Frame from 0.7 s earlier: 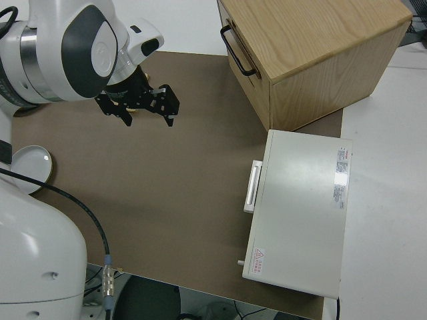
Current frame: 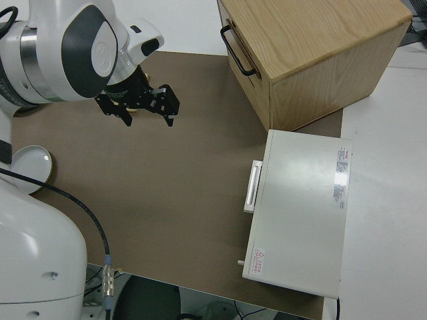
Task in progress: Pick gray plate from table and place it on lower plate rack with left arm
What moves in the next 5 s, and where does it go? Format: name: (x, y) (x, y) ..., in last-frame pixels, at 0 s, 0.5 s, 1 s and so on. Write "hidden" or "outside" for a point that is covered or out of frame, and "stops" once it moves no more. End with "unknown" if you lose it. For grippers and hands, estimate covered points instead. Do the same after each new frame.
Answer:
gray plate: (29, 170) (29, 170) (29, 170) (30, 169) (31, 165) (31, 161) hidden hidden hidden hidden hidden

